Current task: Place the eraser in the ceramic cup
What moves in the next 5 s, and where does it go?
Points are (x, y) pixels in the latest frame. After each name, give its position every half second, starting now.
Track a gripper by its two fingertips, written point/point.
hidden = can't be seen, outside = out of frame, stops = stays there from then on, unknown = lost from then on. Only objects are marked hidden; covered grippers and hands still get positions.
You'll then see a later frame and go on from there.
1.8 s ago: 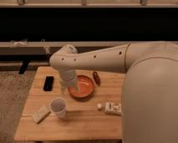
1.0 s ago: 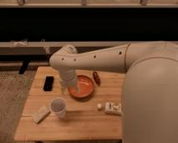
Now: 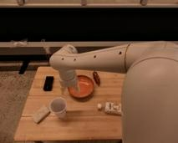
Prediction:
robot's right gripper: (62, 94)/(79, 92) (62, 94)/(79, 92) (50, 97)/(67, 92) (31, 97)/(48, 91) (25, 91)/(40, 86) (31, 84)/(45, 80) (37, 83)/(51, 79) (41, 82)/(54, 78) (42, 82)/(53, 79) (47, 81)/(49, 80) (50, 82)/(51, 81)

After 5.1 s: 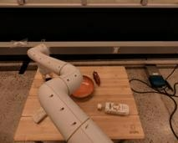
black eraser: (49, 85) (48, 85) (49, 87) (52, 91) (55, 96) (55, 101) (56, 102) (53, 100) (51, 100) (49, 102) (49, 102)
robot's right gripper: (50, 82)/(51, 81) (48, 83)/(49, 83) (46, 80)/(47, 79) (48, 79)/(49, 79) (52, 89)/(53, 88) (50, 95)/(54, 93) (45, 99)/(58, 93) (40, 98)/(58, 90) (41, 97)/(58, 89) (41, 97)/(59, 88) (35, 105)/(53, 92)

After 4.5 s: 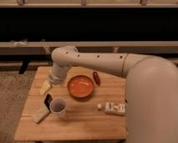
black eraser: (49, 102) (49, 102) (50, 102) (49, 102) (48, 103) (47, 103) (45, 102) (44, 98) (46, 93) (52, 91) (58, 95)
robot's right gripper: (41, 97)/(59, 88) (35, 105)/(53, 92) (32, 110)/(49, 96) (32, 108)/(49, 94) (34, 107)/(49, 95) (39, 103)/(44, 99) (41, 102)/(42, 101) (40, 98)/(41, 97) (40, 89)/(41, 88) (48, 87)/(49, 86) (53, 91)/(57, 89)

